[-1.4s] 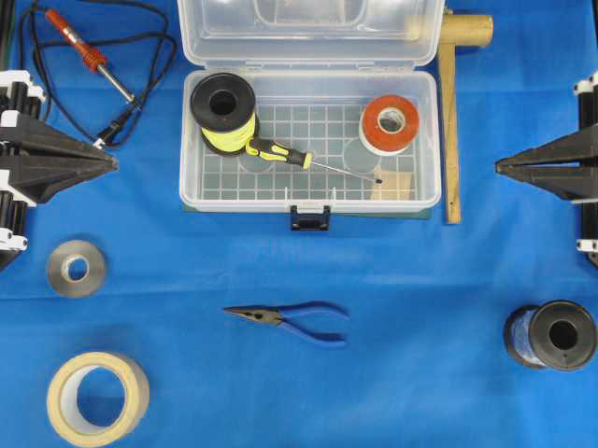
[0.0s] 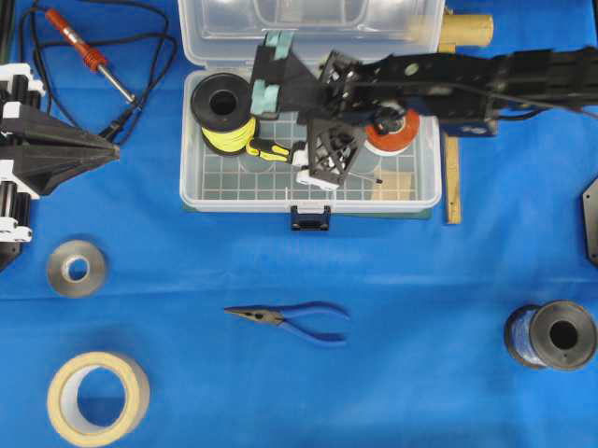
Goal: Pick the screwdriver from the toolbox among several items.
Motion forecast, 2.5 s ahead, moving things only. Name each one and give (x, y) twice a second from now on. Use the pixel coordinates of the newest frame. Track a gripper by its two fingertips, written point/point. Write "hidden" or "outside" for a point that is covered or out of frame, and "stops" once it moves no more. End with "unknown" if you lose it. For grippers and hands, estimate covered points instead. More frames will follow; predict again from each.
yellow and black screwdriver: (310, 162) (322, 152) (334, 141) (322, 221) (301, 284) (295, 294)
right gripper: (291, 143)/(285, 167) (300, 133)/(294, 155) (308, 123)/(304, 142) (296, 207)/(292, 225) (279, 272)/(276, 289) (274, 279)/(271, 300)

